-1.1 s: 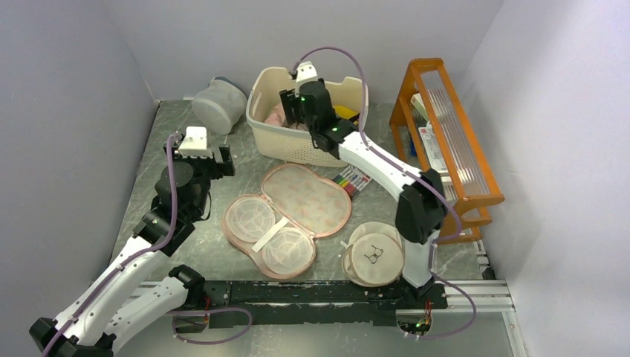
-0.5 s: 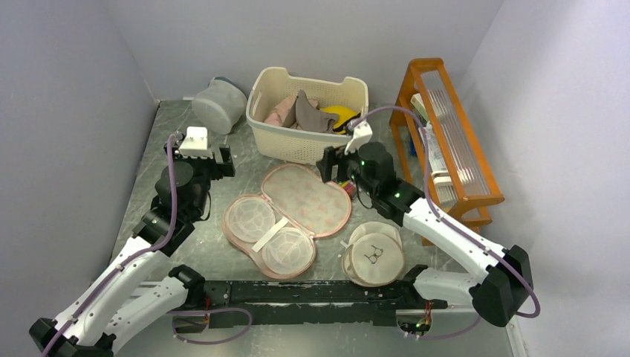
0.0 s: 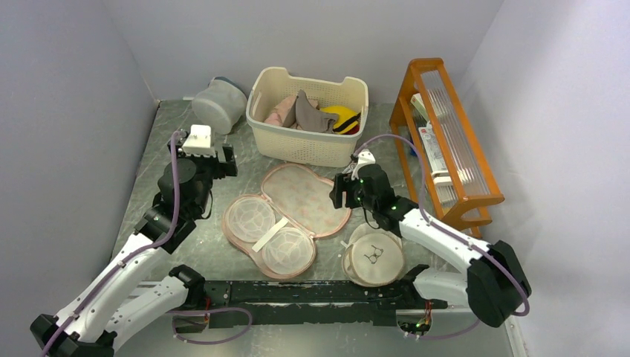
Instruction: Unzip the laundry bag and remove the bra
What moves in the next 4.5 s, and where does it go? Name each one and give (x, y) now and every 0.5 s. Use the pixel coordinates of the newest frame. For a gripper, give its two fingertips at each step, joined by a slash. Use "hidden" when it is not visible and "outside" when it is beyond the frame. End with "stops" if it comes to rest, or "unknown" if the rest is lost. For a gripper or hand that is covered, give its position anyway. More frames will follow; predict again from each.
pink floral mesh laundry bag: (286, 219) (286, 219) (286, 219) (284, 216) (273, 223) (270, 232) (271, 236) stops
robot's left gripper: (198, 143)/(231, 146) (200, 144)/(233, 147) (203, 144)/(235, 147) (205, 144)/(237, 148) (205, 144)/(238, 148) (206, 144)/(238, 149) (207, 145)/(239, 149) (207, 145)/(239, 149) (209, 144)/(241, 149) (177, 147)/(211, 152)
robot's right gripper: (331, 194)/(350, 190) (345, 197)/(359, 199) (340, 206)/(344, 207) (328, 189)/(329, 188) (288, 213)/(289, 212) (289, 264)/(289, 263) (286, 273)/(291, 257) (276, 255)/(289, 236) (326, 173)/(353, 165) (397, 148)/(431, 142)

